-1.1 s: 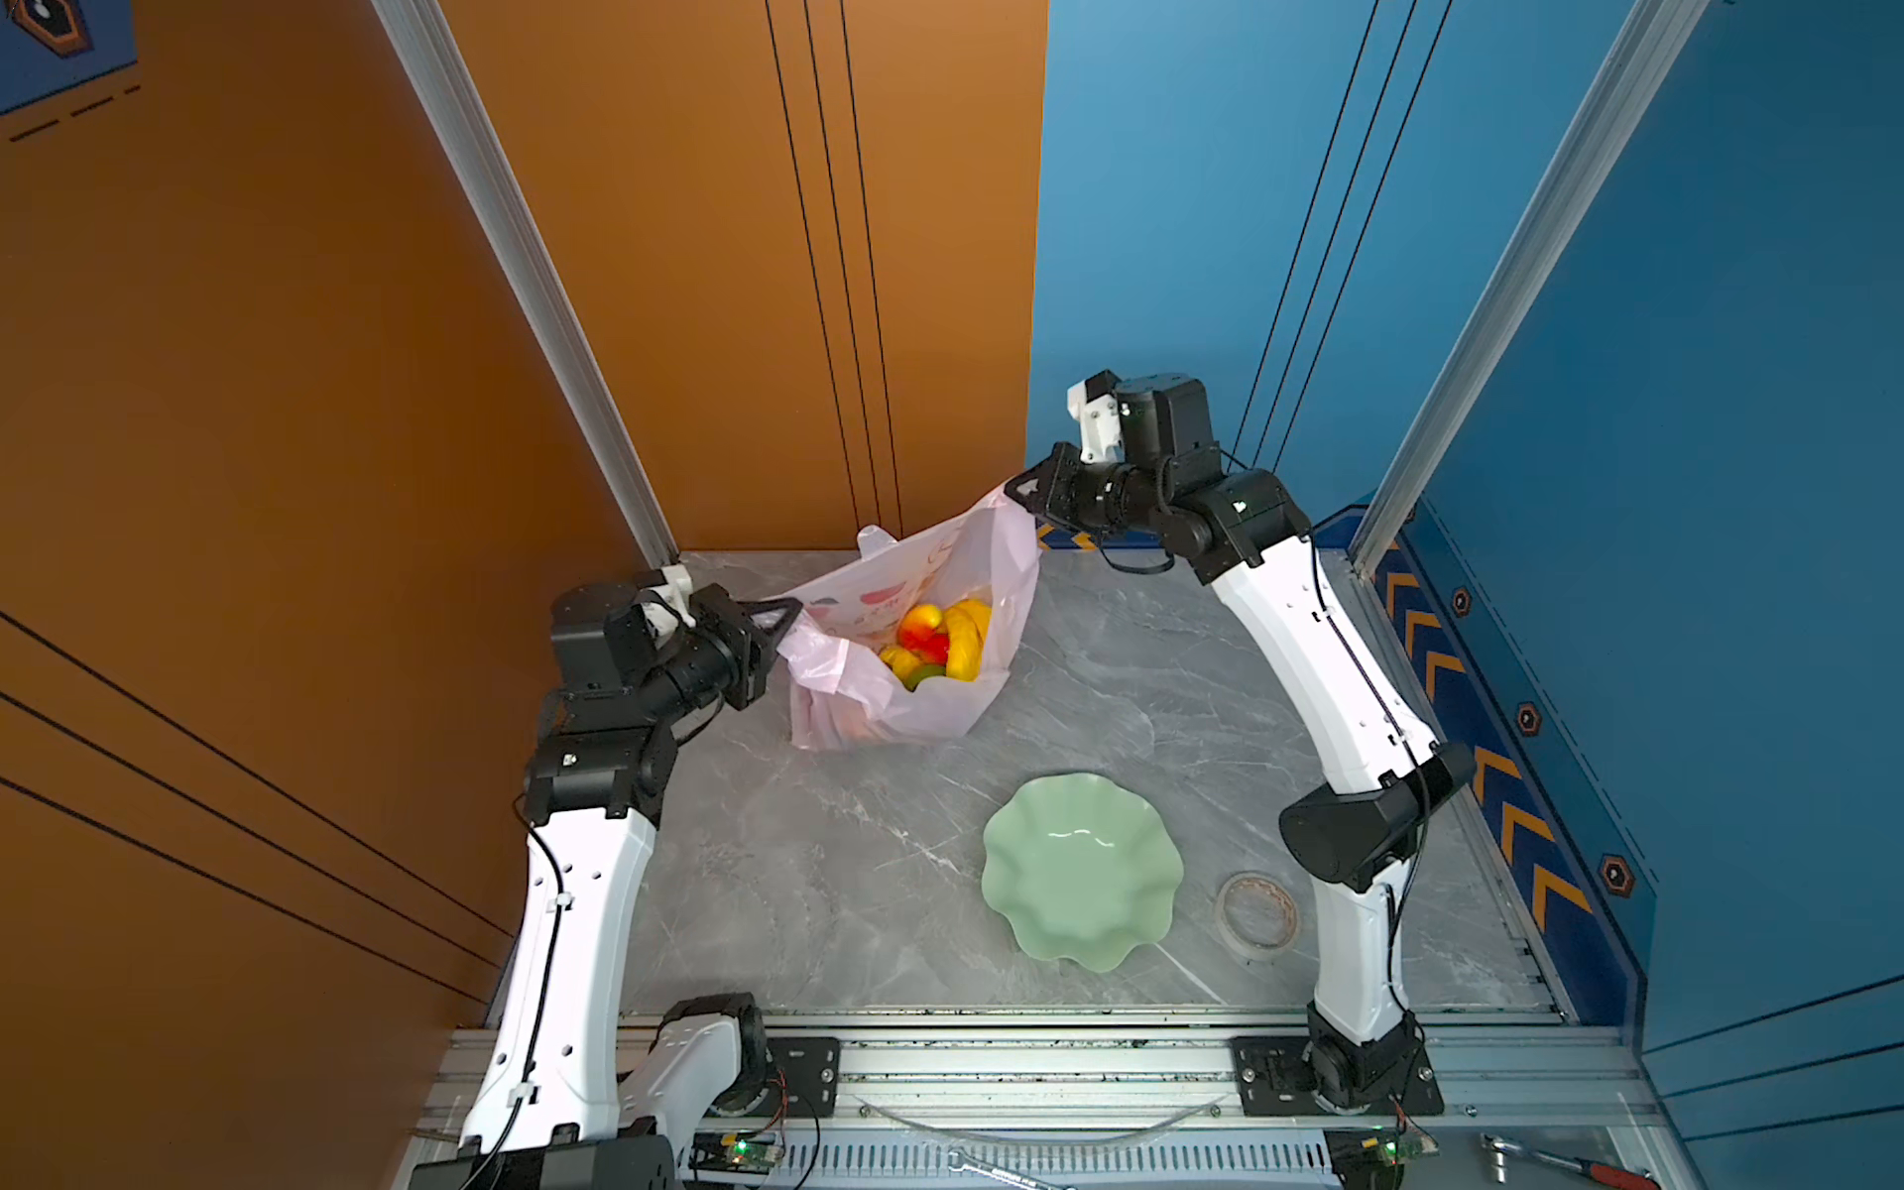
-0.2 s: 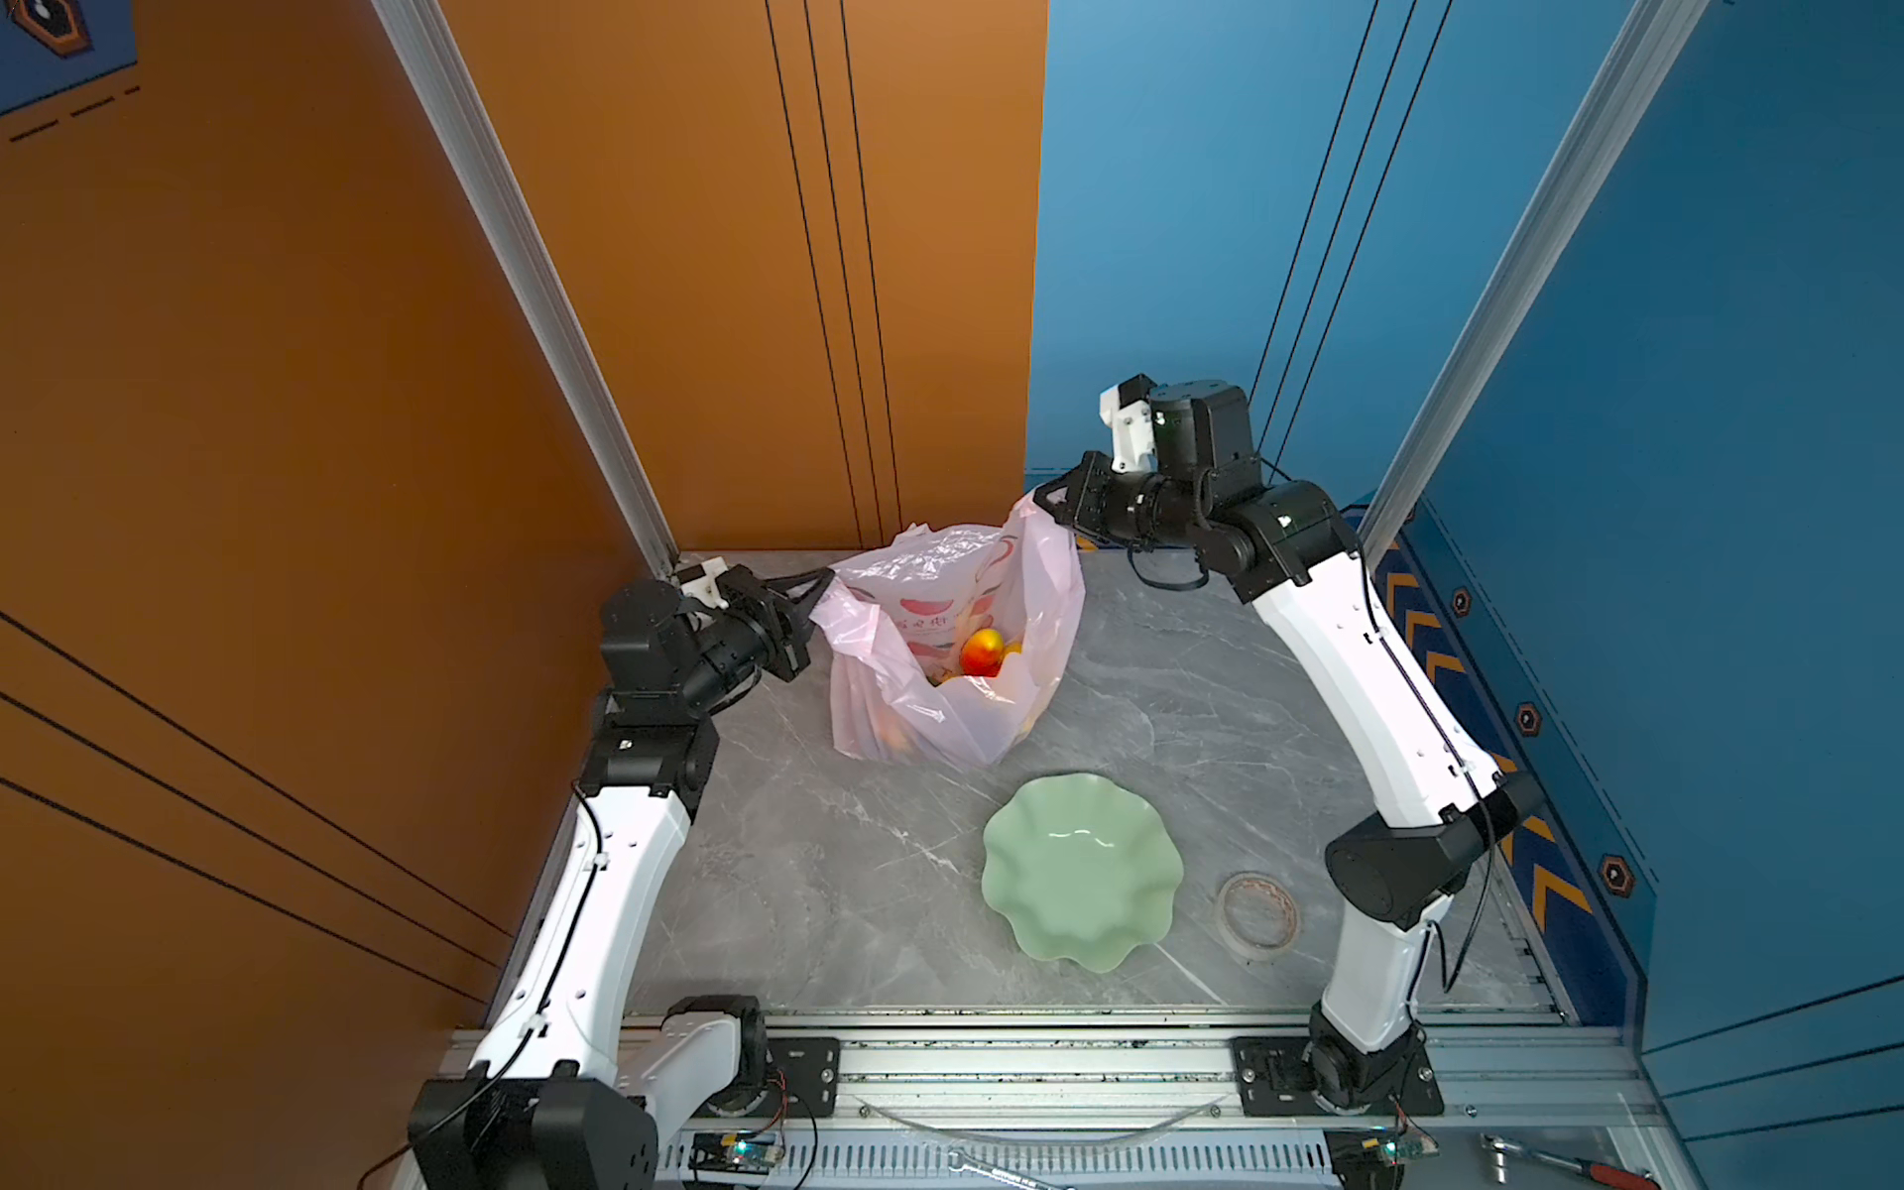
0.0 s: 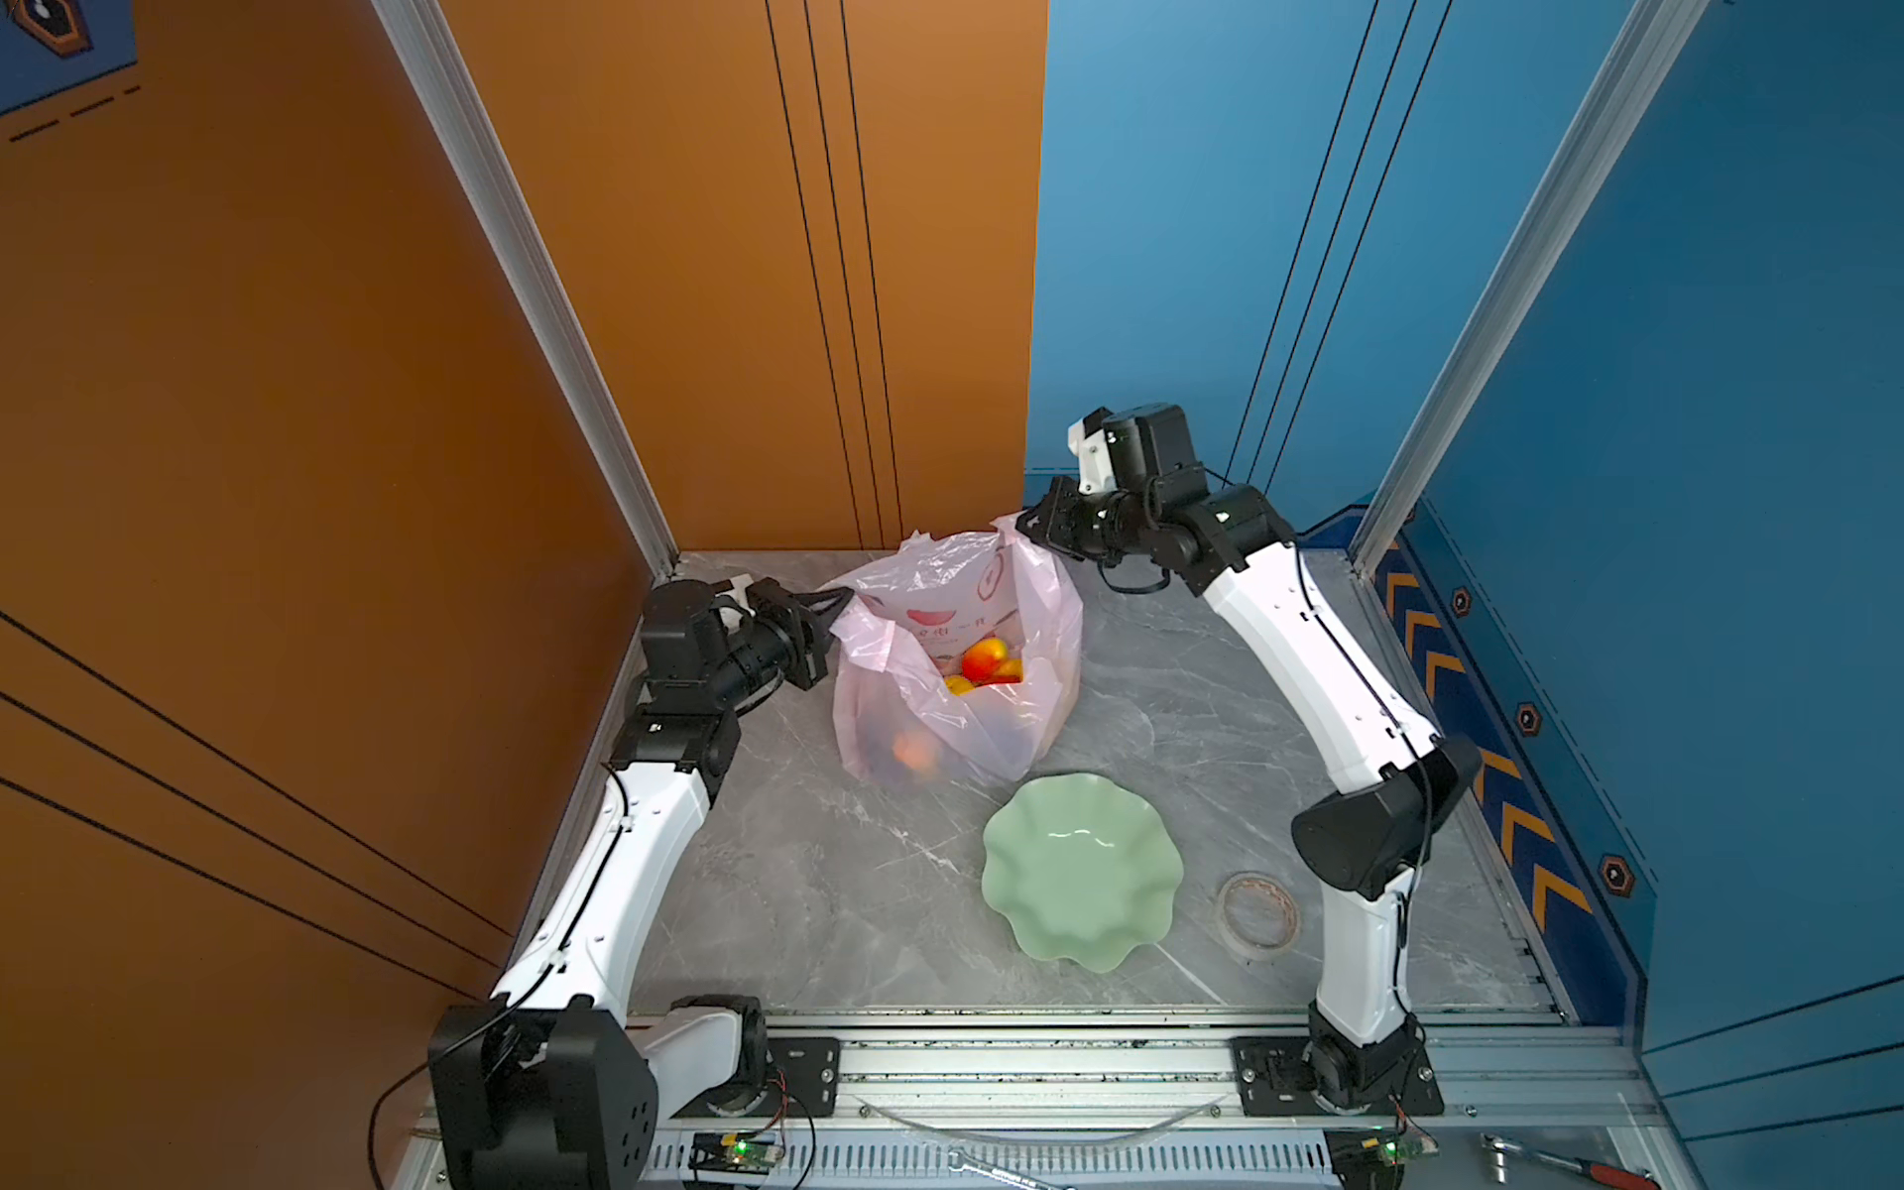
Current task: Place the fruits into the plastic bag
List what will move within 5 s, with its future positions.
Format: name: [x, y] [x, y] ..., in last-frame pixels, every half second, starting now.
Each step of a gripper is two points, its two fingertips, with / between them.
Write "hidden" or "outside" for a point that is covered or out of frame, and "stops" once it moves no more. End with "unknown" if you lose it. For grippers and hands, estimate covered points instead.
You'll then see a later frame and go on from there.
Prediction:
pink plastic bag with fruits: [955, 657] [959, 670] [972, 690] stops
left gripper: [854, 592]/[851, 601] [888, 594]/[885, 603] [864, 615]/[863, 627] [776, 660]/[798, 698] [748, 700]/[781, 750] [773, 717]/[795, 766] [799, 717]/[812, 769] [821, 713]/[830, 767] stops
right gripper: [1014, 521]/[1017, 530] [997, 561]/[1000, 570] [1048, 550]/[1065, 574] [1189, 609]/[1205, 647] [1255, 686]/[1257, 729] [1245, 702]/[1243, 751] [1236, 703]/[1234, 756] stops

